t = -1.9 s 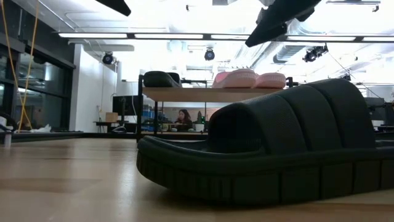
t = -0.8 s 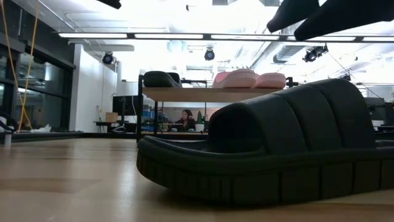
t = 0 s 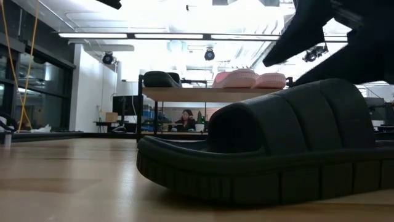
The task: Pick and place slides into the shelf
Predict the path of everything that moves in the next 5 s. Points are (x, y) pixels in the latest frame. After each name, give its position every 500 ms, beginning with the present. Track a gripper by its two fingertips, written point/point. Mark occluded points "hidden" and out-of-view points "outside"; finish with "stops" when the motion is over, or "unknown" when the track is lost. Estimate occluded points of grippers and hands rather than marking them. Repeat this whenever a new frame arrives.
dark green slide sandal: (284, 150) (284, 150) (284, 150) (284, 150) (283, 150) (283, 150) (283, 150) (280, 148) (277, 143) (275, 134) (271, 137)
robot's right gripper: (288, 90)/(265, 66) (295, 84)/(268, 62) (307, 88)/(276, 64) (302, 97)/(269, 68) (304, 99)/(270, 70) (283, 134)/(252, 101) (279, 128)/(249, 96) (276, 119)/(247, 92) (263, 111)/(253, 102) (256, 113)/(255, 113) (250, 119)/(249, 119)

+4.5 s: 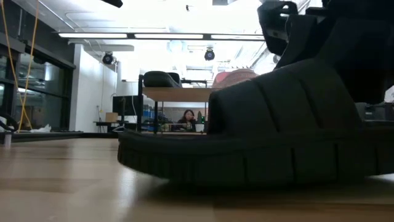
dark green slide sandal: (275, 134) (271, 137) (256, 90) (235, 37) (225, 23) (226, 36) (237, 35) (238, 34) (225, 34) (218, 36) (213, 38)
robot's left gripper: (125, 8)/(126, 3) (125, 8)/(126, 3) (125, 8)/(126, 3) (125, 8)/(126, 3) (122, 12)/(123, 11) (119, 7)/(121, 9) (141, 27)/(146, 29) (161, 26)/(162, 26) (144, 24)/(145, 22) (140, 22)/(141, 20) (146, 21)/(147, 20)
robot's right gripper: (256, 113)/(255, 113) (250, 119)/(249, 119) (215, 65)/(215, 65) (199, 10)/(199, 10) (201, 12)/(201, 12) (205, 25)/(205, 25) (222, 25)/(222, 24) (227, 28)/(227, 28) (217, 25)/(217, 25) (213, 26)/(213, 26) (201, 27)/(201, 27)

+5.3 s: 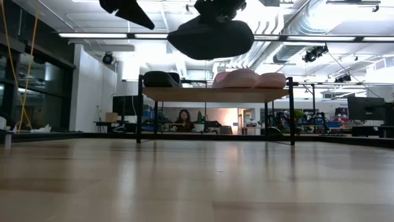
dark green slide sandal: (211, 39) (212, 44) (211, 41) (209, 38) (209, 39) (209, 38) (209, 38) (205, 41) (207, 44) (209, 15) (201, 6)
robot's left gripper: (151, 25)/(154, 28) (162, 27)/(165, 33) (164, 31)/(167, 39) (167, 34)/(170, 42) (169, 45)/(171, 53) (170, 46)/(171, 48) (169, 46)/(170, 47) (167, 45)/(168, 46) (173, 53)/(173, 55) (178, 33)/(178, 35) (177, 30)/(177, 31)
robot's right gripper: (203, 32)/(203, 32) (203, 39)/(203, 39) (200, 37)/(200, 37) (197, 33)/(197, 33) (197, 33)/(197, 33) (197, 32)/(197, 32) (198, 34)/(198, 34) (197, 34)/(203, 34) (215, 7)/(219, 10) (224, 7)/(227, 10) outside

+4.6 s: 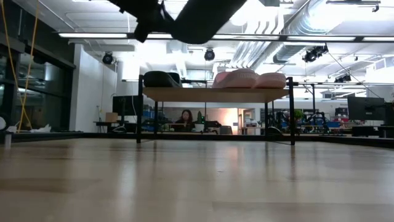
dark green slide sandal: (209, 9) (199, 5) (195, 15) (201, 27) (200, 35) (204, 44) stops
robot's left gripper: (177, 29)/(177, 31) (177, 28)/(177, 29) (175, 38)/(175, 39) (182, 50)/(182, 51) (181, 56)/(181, 57) (184, 63)/(184, 64) stops
robot's right gripper: (225, 1)/(228, 4) outside outside outside outside outside outside outside (225, 28)/(229, 21) (221, 25)/(225, 18) (214, 38)/(218, 30)

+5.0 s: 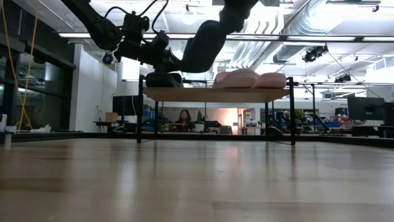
dark green slide sandal: (204, 47) (204, 47) (203, 44) (208, 47) (208, 53) (206, 59) (203, 64) (201, 72) (200, 75) (198, 77) (195, 79)
robot's left gripper: (183, 63)/(183, 64) (183, 63)/(183, 65) (179, 57)/(180, 60) (171, 45)/(174, 50) (165, 21)/(166, 21) outside outside outside stops
robot's right gripper: (214, 38)/(218, 30) (214, 37)/(215, 36) (215, 36)/(216, 35) (220, 35)/(220, 34) (213, 43)/(214, 43) (210, 53)/(211, 52) (207, 58)/(208, 57) (204, 72)/(204, 71) (203, 75)/(203, 73) (200, 79)/(200, 78) (190, 86)/(194, 79)

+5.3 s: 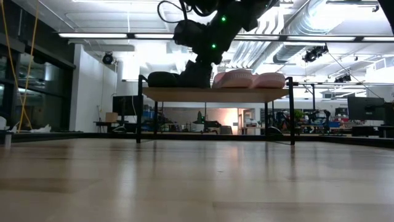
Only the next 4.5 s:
robot's left gripper: outside outside outside outside (147, 5)/(144, 2) (128, 8)/(125, 4) outside outside outside outside
robot's right gripper: (191, 80)/(195, 70) (187, 78)/(193, 71) (185, 80)/(190, 74) (183, 66)/(186, 65) (187, 55)/(187, 57) (197, 4)/(192, 12) outside outside/(217, 6) outside outside

